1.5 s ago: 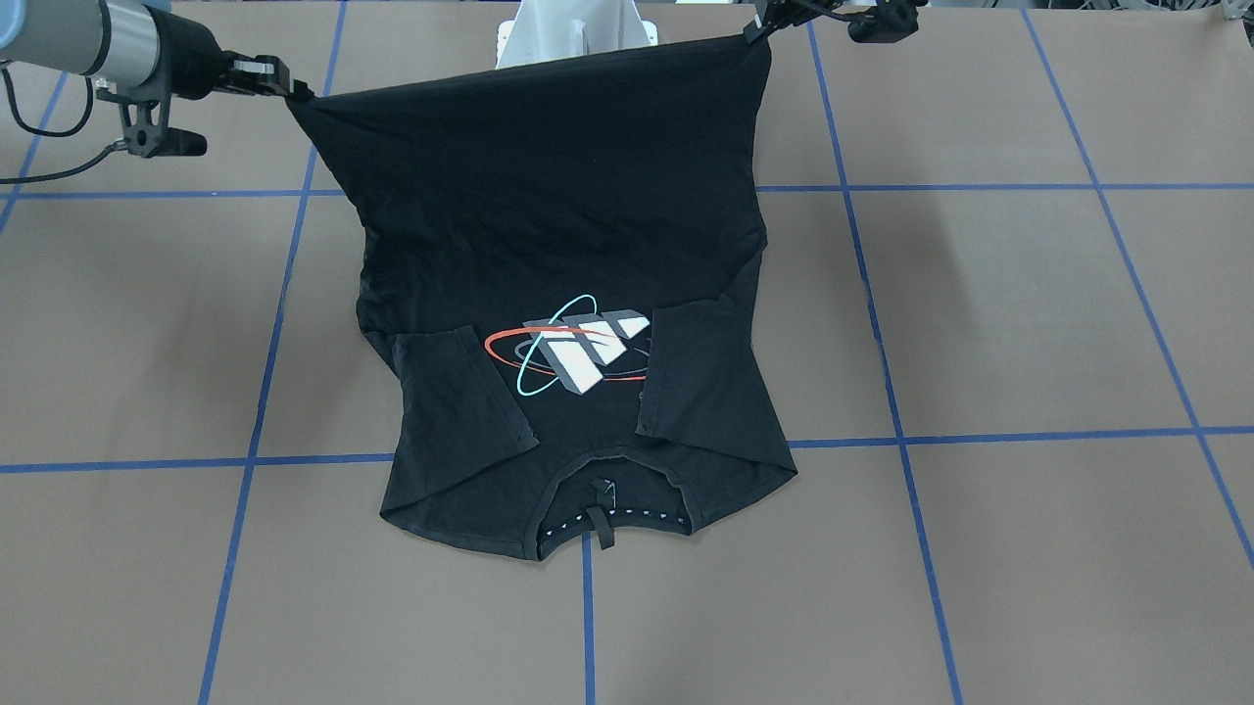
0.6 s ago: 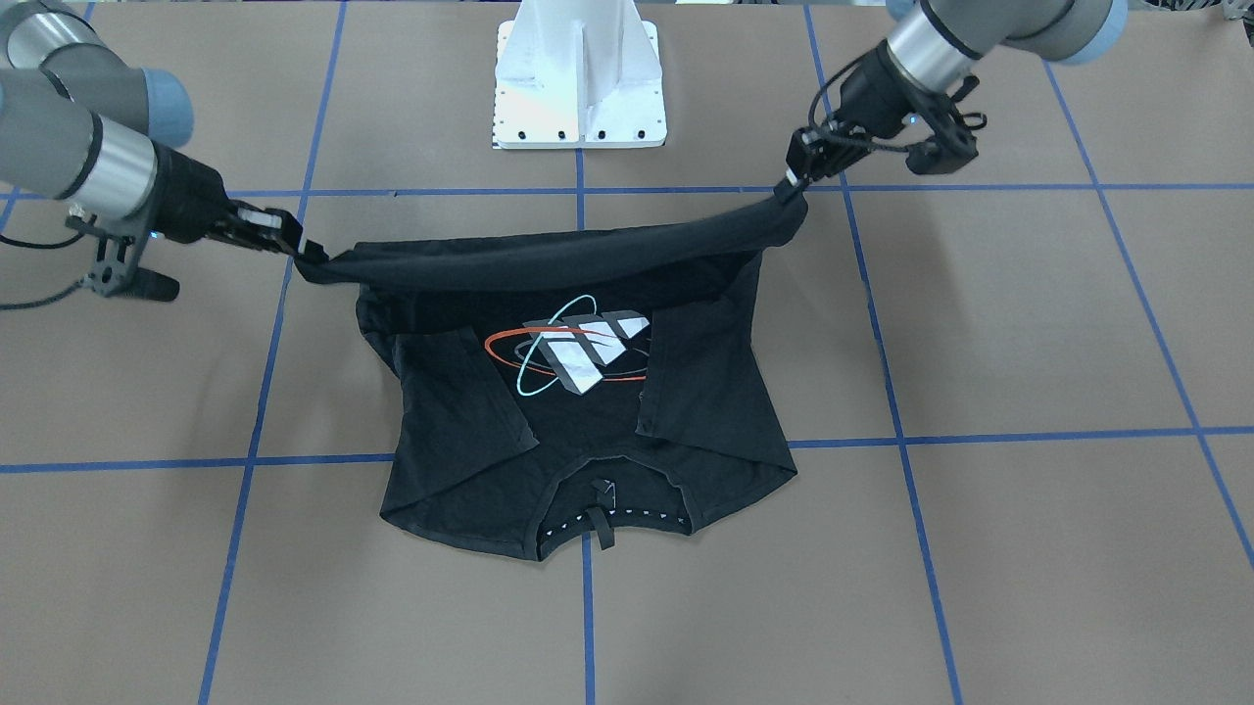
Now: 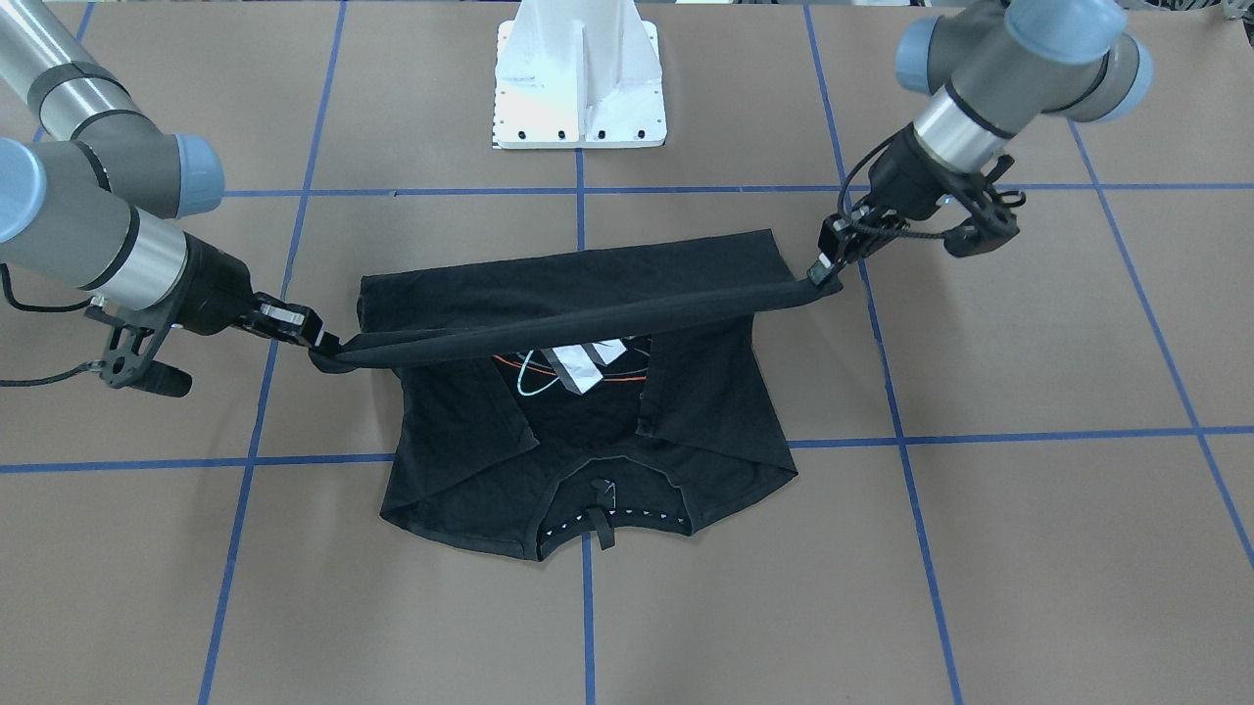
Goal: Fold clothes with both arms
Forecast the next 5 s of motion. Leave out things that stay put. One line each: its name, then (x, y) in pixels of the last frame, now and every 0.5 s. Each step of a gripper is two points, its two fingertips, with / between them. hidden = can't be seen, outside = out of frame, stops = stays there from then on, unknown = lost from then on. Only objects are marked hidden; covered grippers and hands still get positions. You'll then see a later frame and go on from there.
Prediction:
robot's left gripper: (815, 279)/(814, 280) (795, 351)/(793, 352) (813, 383)/(811, 384) (828, 404)/(827, 405) (834, 419)/(832, 420) (821, 420)/(820, 421) (817, 420)/(816, 421) (819, 419)/(811, 422) (841, 410)/(803, 425) (845, 399)/(800, 414) (841, 389)/(795, 402)
robot's right gripper: (336, 346)/(334, 346) (319, 392)/(318, 392) (332, 428)/(330, 428) (330, 448)/(329, 448) (331, 461)/(330, 461) (344, 468)/(343, 468) (355, 466)/(353, 465) (358, 465)/(356, 464) (357, 482)/(314, 465) (375, 438)/(317, 421) (395, 351)/(339, 342)

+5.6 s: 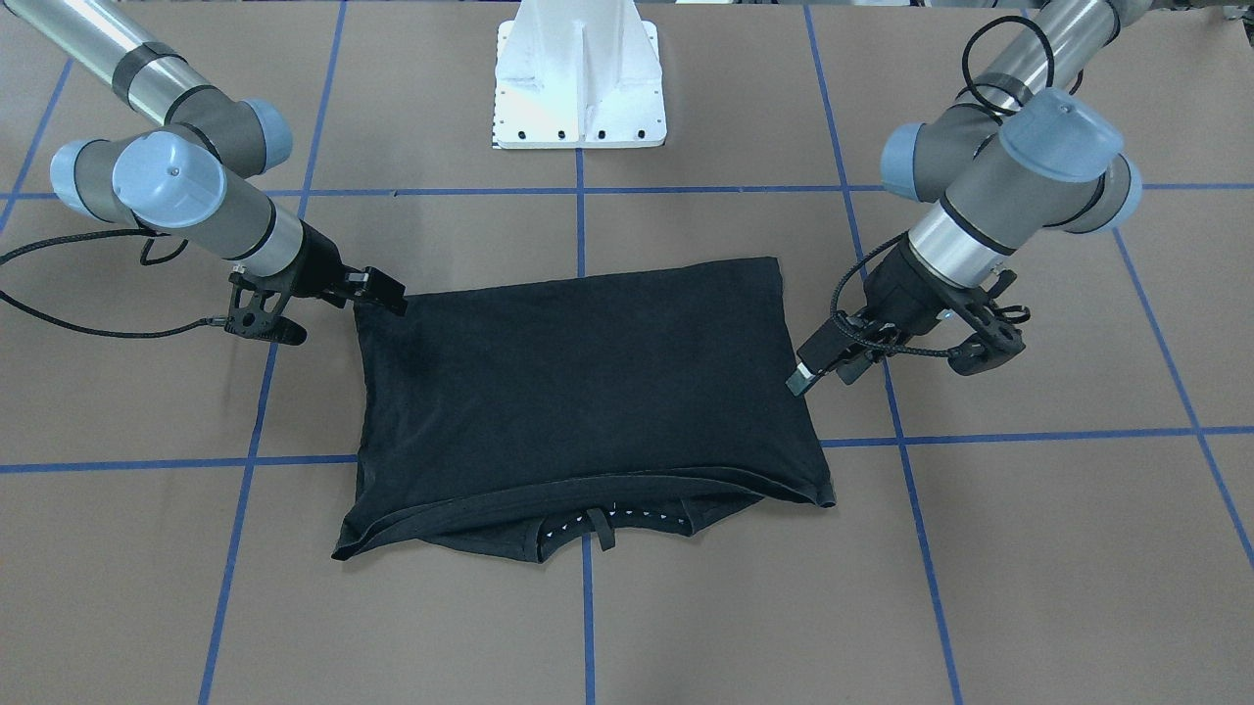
black T-shirt: (584, 405) (584, 405) (584, 405) (584, 405) (587, 386) (591, 365) (593, 344) (595, 322) (597, 300) stops
robot's left gripper: (840, 381)/(793, 391) (839, 380)/(793, 390) (841, 380)/(795, 391) (844, 380)/(798, 391) (845, 380)/(799, 392) (847, 381)/(801, 392) (846, 380)/(801, 390) (844, 378)/(798, 389) (844, 373)/(798, 383) (858, 338)/(814, 347) (840, 317)/(796, 329)
robot's right gripper: (404, 309)/(349, 303) (395, 310)/(341, 302) (390, 312)/(354, 307) (378, 310)/(374, 309) (381, 296)/(378, 296) (418, 214)/(415, 214) (493, 114)/(491, 114) (536, 70)/(528, 71) (542, 95)/(499, 98) (516, 176)/(461, 175) (488, 235)/(434, 236)

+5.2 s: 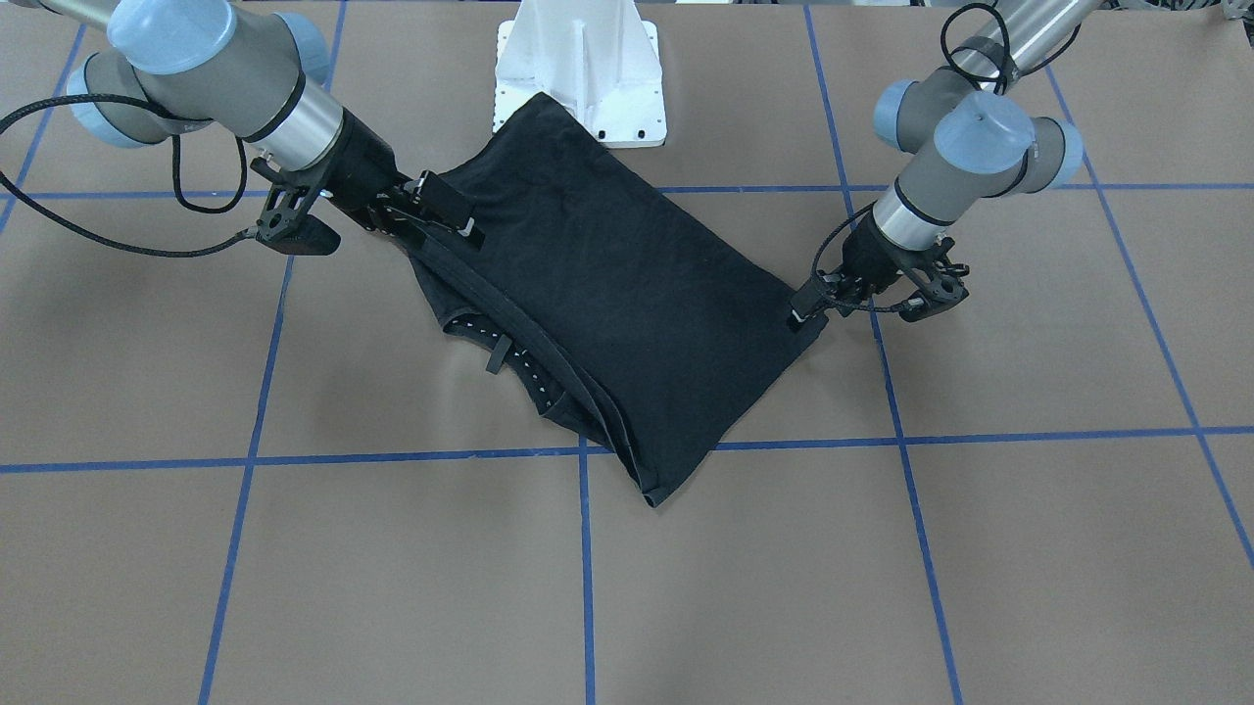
black T-shirt: (598, 294) (598, 294) (598, 294) (598, 294) (601, 321) (604, 350) (605, 374) (605, 394) stops
robot's left gripper: (837, 314)/(791, 329) (825, 307)/(779, 321) (816, 309)/(779, 320) (792, 315)/(792, 316) (795, 327)/(795, 327) (797, 409)/(797, 409) (771, 482)/(770, 482) (745, 540)/(745, 540) (743, 551)/(738, 552) (833, 545)/(774, 557) (894, 492)/(831, 500)
robot's right gripper: (480, 244)/(426, 244) (471, 251)/(417, 251) (468, 252)/(415, 252) (466, 253)/(413, 253) (463, 254)/(410, 254) (461, 256)/(408, 255) (450, 265)/(398, 263) (441, 272)/(389, 270) (439, 278)/(387, 275) (463, 275)/(405, 282) (494, 266)/(429, 277)

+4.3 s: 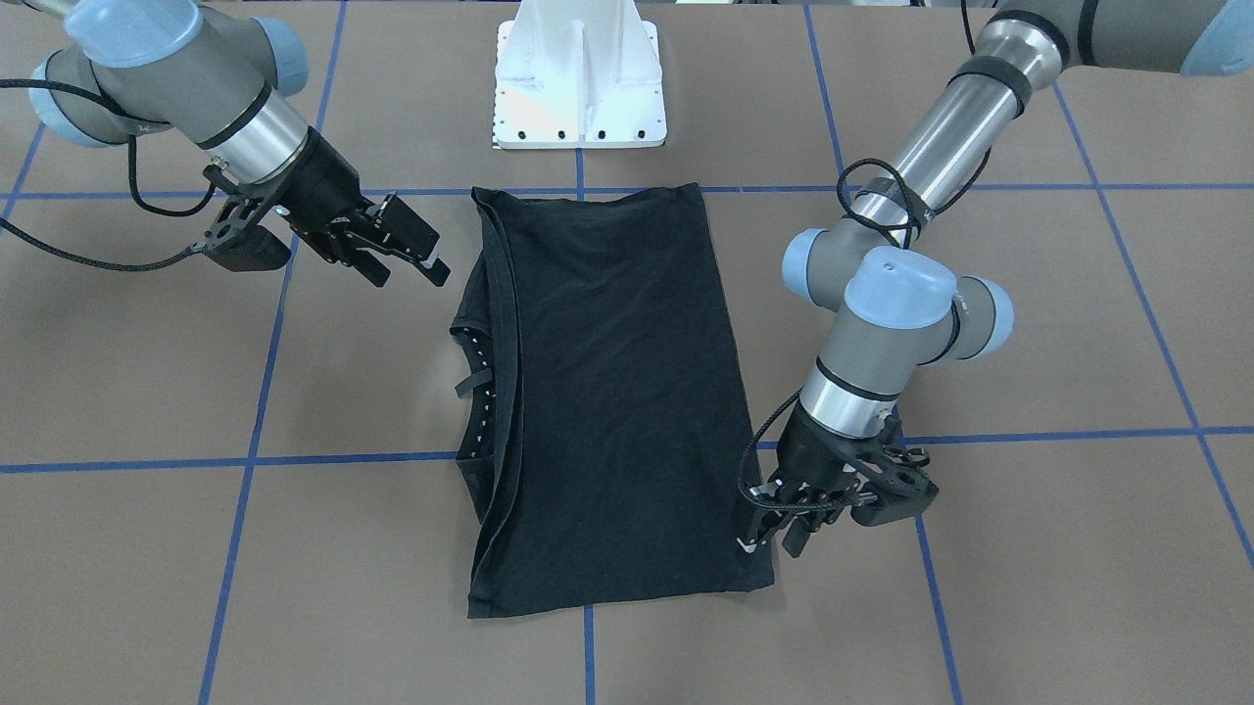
robot's left gripper: (781, 554)/(744, 563) (874, 522)/(812, 532) (913, 454)/(848, 458) (914, 432)/(849, 431) (912, 430)/(848, 429) (911, 430)/(846, 429) stops
robot's right gripper: (444, 280)/(389, 281) (483, 272)/(421, 280) (504, 256)/(439, 271) (515, 238)/(454, 258) (513, 233)/(453, 253) (511, 231)/(452, 251) (512, 228)/(454, 248) (502, 236)/(442, 255) (476, 250)/(415, 267) (450, 264)/(387, 281) (473, 264)/(407, 284)

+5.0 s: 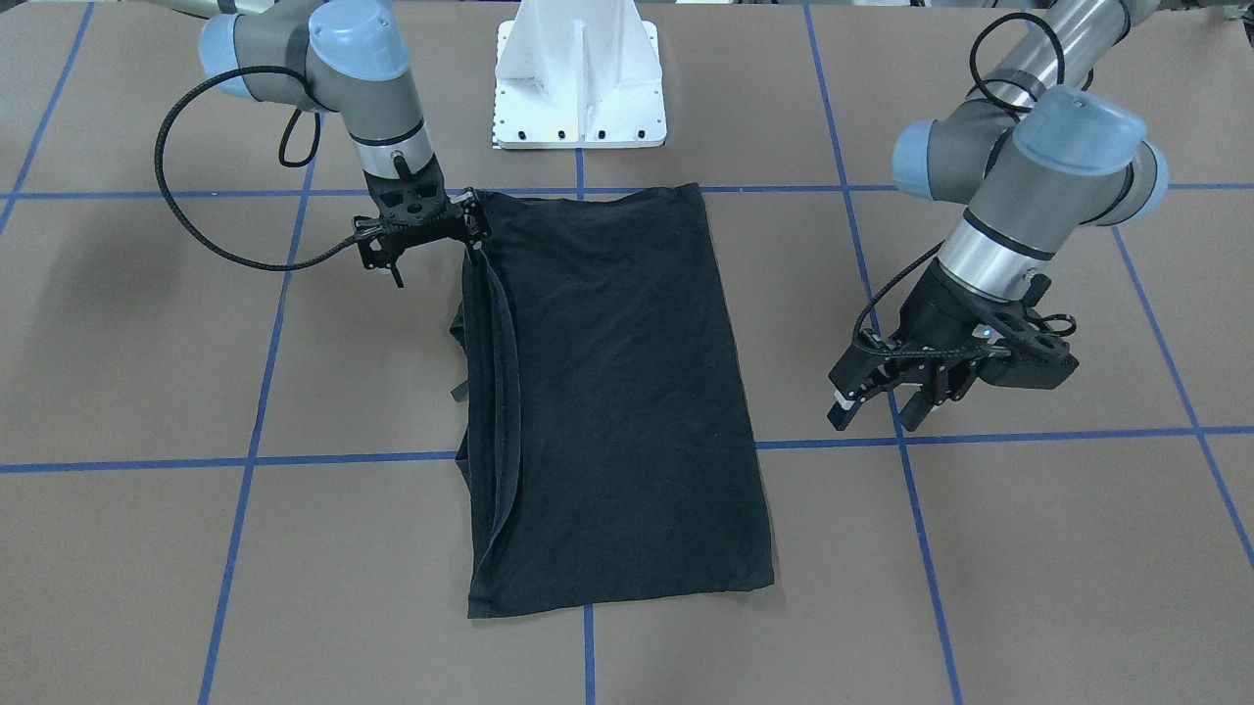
robot's right gripper: (469, 264)/(403, 283) (508, 276)/(442, 296) (521, 293)/(456, 311) (514, 298)/(451, 315) (511, 299)/(447, 315) (498, 307)/(433, 323) (462, 322)/(394, 336) (448, 325)/(376, 339) (492, 339)/(419, 355) (537, 423)/(460, 437) (542, 490)/(466, 502)

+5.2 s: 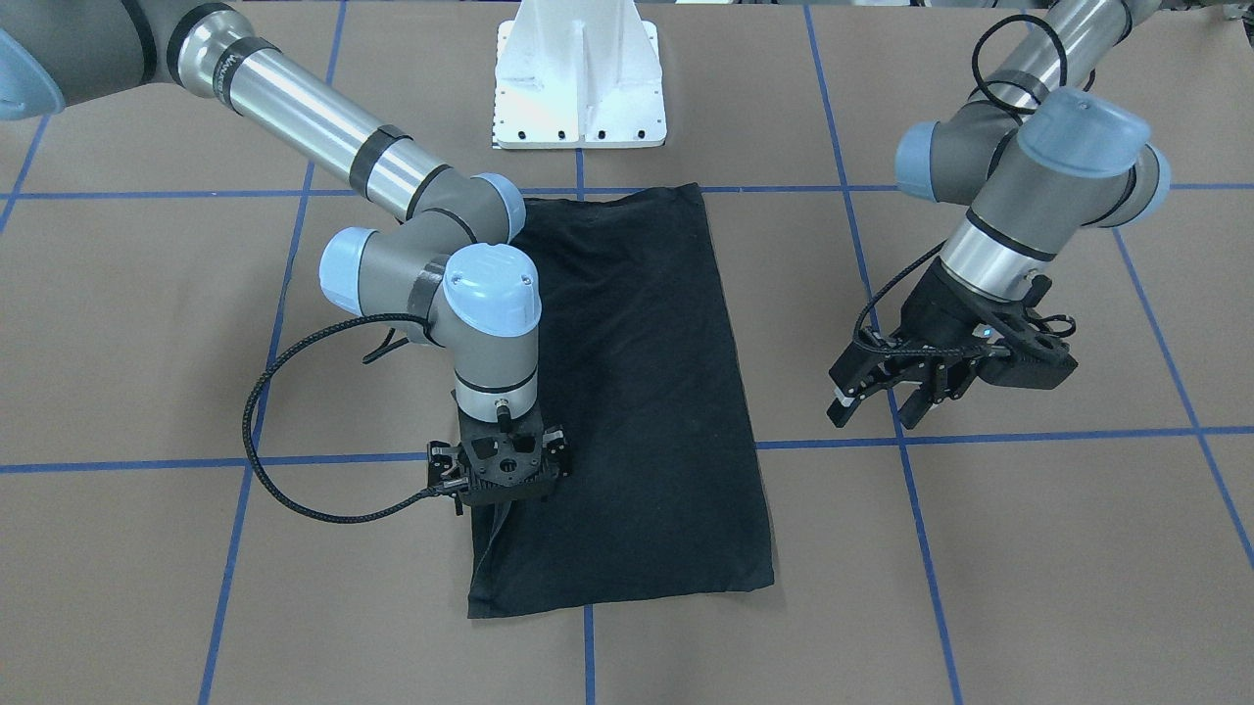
robot's left gripper: (900, 424)/(836, 422) (899, 424)/(835, 421) (897, 423)/(833, 420) (898, 423)/(833, 421) (896, 422)/(831, 419) (873, 374)/(812, 364) (816, 289)/(769, 278) (743, 234)/(699, 229) (716, 206)/(672, 207) (701, 191)/(657, 194) (692, 188)/(653, 191)
robot's right gripper: (536, 498)/(461, 510) (520, 498)/(447, 512) (488, 495)/(413, 511) (466, 482)/(391, 499) (483, 434)/(407, 454) (467, 339)/(392, 362) (451, 268)/(380, 283) (452, 241)/(388, 255) (459, 237)/(397, 251) stops

